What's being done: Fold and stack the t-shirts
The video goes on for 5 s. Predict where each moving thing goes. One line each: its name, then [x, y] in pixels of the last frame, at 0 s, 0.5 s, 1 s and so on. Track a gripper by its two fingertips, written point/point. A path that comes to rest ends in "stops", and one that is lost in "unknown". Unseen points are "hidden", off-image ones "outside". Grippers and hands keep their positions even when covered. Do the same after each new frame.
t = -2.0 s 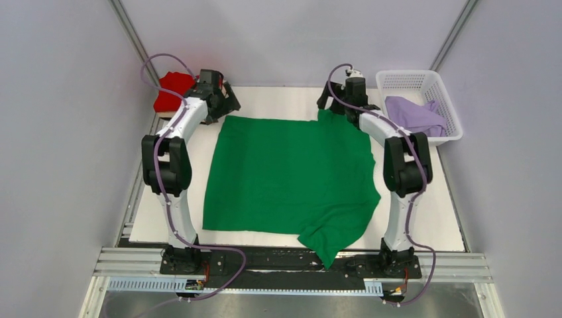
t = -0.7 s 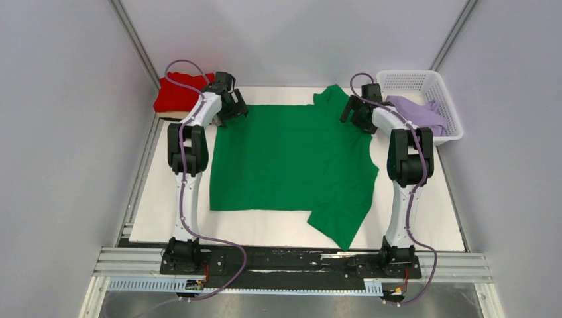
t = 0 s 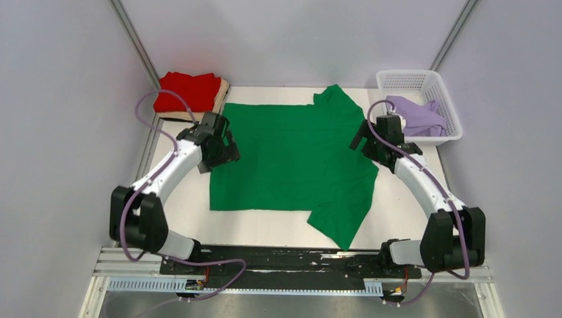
green t-shirt: [297, 162] [297, 162] [297, 162] [297, 162] [297, 161] [296, 159] [294, 152] [293, 143] stops
robot's left gripper: [212, 170]/[235, 160] [206, 213]/[220, 202] [213, 208]/[217, 205] [210, 201]/[210, 201] [210, 200]/[210, 200] [211, 198]/[211, 198] [214, 174]/[214, 174] [213, 158]/[213, 158] [209, 154]/[217, 148] [205, 150]/[223, 136] [218, 170]/[237, 158]
robot's right gripper: [352, 145]/[375, 157] [356, 155]/[378, 168] [355, 161]/[378, 174] [326, 202]/[346, 206] [327, 240]/[342, 241] [338, 235]/[339, 236] [335, 184]/[336, 184] [342, 153]/[342, 153] [339, 136]/[342, 137] [327, 139]/[349, 146] [328, 154]/[350, 162]

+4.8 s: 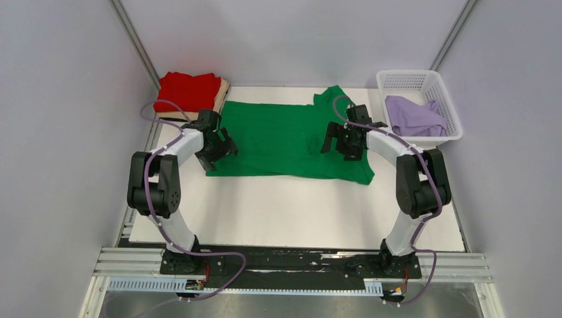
green t-shirt: [293, 140] [294, 145] [298, 168] [305, 182] [305, 182] [305, 182] [305, 182] [304, 182] [302, 182] stops
robot's left gripper: [216, 167]/[235, 155] [215, 174]/[235, 164] [213, 205]/[236, 198] [215, 204]/[238, 195] [221, 136]/[242, 128] [226, 136]/[242, 132] [230, 136]/[241, 134] [238, 135]/[238, 135] [229, 138]/[229, 138] stops
robot's right gripper: [323, 151]/[344, 158] [334, 154]/[354, 165] [340, 181]/[360, 195] [349, 194]/[371, 209] [345, 142]/[367, 154] [346, 136]/[368, 146] [347, 138]/[370, 147] [348, 140]/[371, 149] [341, 122]/[361, 128] [329, 117]/[344, 119] [339, 119]/[340, 119]

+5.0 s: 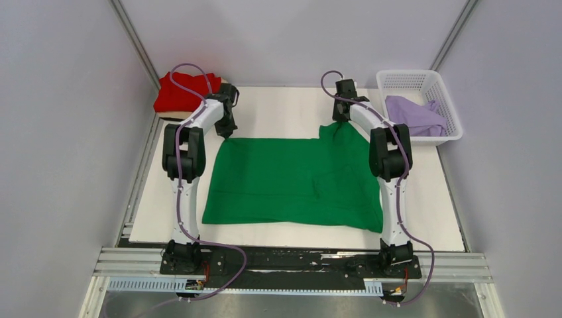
green t-shirt: [299, 181] [299, 181] [298, 188] [296, 192] [296, 193] [295, 193] [293, 178] [297, 161] stops
robot's left gripper: [227, 137]/[227, 137] [227, 137]/[227, 137] [223, 152]/[223, 152] [217, 165]/[217, 165] [197, 180]/[220, 172] [230, 170]/[252, 164] [232, 185]/[254, 180] [277, 194]/[296, 191] [282, 191]/[300, 193] [251, 200]/[270, 199] [258, 208]/[260, 208]
robot's right gripper: [339, 119]/[340, 119] [341, 122]/[342, 122] [352, 144]/[352, 144] [355, 174]/[356, 175] [345, 201]/[369, 214] [334, 192]/[354, 208] [335, 166]/[352, 183] [315, 103]/[331, 114] [314, 96]/[332, 102] [312, 179]/[333, 185] [313, 218]/[325, 222]

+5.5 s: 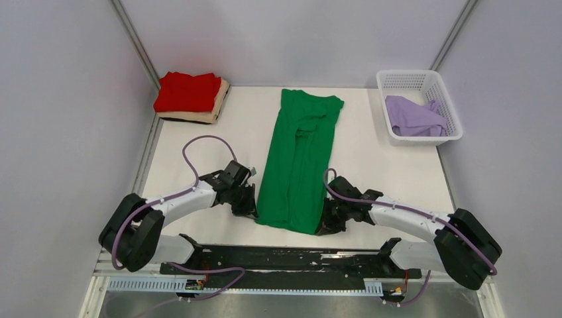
green t-shirt: [299, 162] [301, 154] [303, 143] [303, 138] [302, 135] [302, 134] [302, 134] [302, 135] [303, 135] [304, 143] [302, 162]
robot's left gripper: [258, 218]/[258, 218] [272, 197]/[272, 197] [275, 158]/[275, 158] [276, 136]/[276, 136] [276, 134]/[276, 134] [267, 132]/[286, 127] [253, 162]/[273, 158] [257, 172]/[275, 168] [262, 171]/[274, 167] [270, 171]/[270, 171] [255, 182]/[255, 182]
robot's right gripper: [316, 233]/[316, 233] [313, 208]/[314, 209] [320, 167]/[320, 167] [324, 149]/[325, 149] [326, 143]/[327, 143] [321, 134]/[338, 144] [318, 164]/[333, 174] [320, 171]/[329, 179] [322, 177]/[323, 177] [323, 181]/[323, 181] [319, 204]/[320, 204]

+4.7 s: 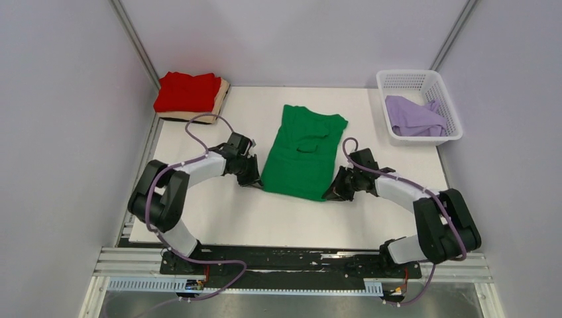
green t-shirt: [305, 154] [300, 166] [300, 161] [300, 155] [300, 151] [300, 150] [300, 150] [302, 152] [304, 157] stops
robot's left gripper: [262, 186]/[262, 186] [254, 170]/[254, 170] [264, 142]/[264, 142] [270, 127]/[270, 127] [266, 126]/[277, 123] [264, 126]/[283, 121] [277, 124]/[294, 118] [280, 130]/[296, 124] [268, 137]/[286, 132] [260, 151]/[279, 147] [274, 155]/[287, 153]
robot's right gripper: [323, 196]/[324, 197] [321, 193]/[322, 194] [335, 160]/[335, 160] [336, 144]/[336, 145] [336, 134]/[342, 145] [325, 125]/[336, 139] [311, 118]/[322, 133] [321, 126]/[330, 142] [330, 125]/[343, 137] [345, 143]/[362, 155] [356, 149]/[377, 162]

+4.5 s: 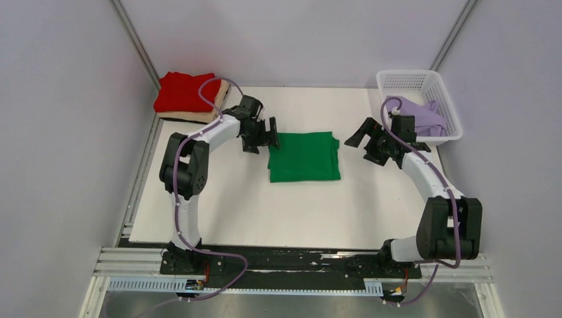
green t-shirt: [304, 157] [306, 157] [299, 152] [256, 129] [219, 96] [208, 80] [200, 76] [195, 81] [193, 87] stops
robot's left gripper: [260, 152]/[280, 148] [275, 155]/[287, 153] [281, 151]/[281, 151] [235, 113]/[235, 113] [211, 77]/[211, 77] [207, 62]/[207, 62] [191, 56]/[191, 56] [183, 64]/[183, 64] [157, 61]/[178, 69] [158, 74]/[182, 75] [186, 69]/[209, 69]
robot's right gripper: [346, 142]/[364, 155] [357, 149]/[378, 161] [363, 151]/[384, 164] [368, 153]/[391, 166] [371, 152]/[394, 165] [372, 153]/[394, 166] [372, 154]/[395, 167] [373, 156]/[396, 169] [374, 157]/[397, 171] [373, 154]/[397, 167] [370, 153]/[393, 167]

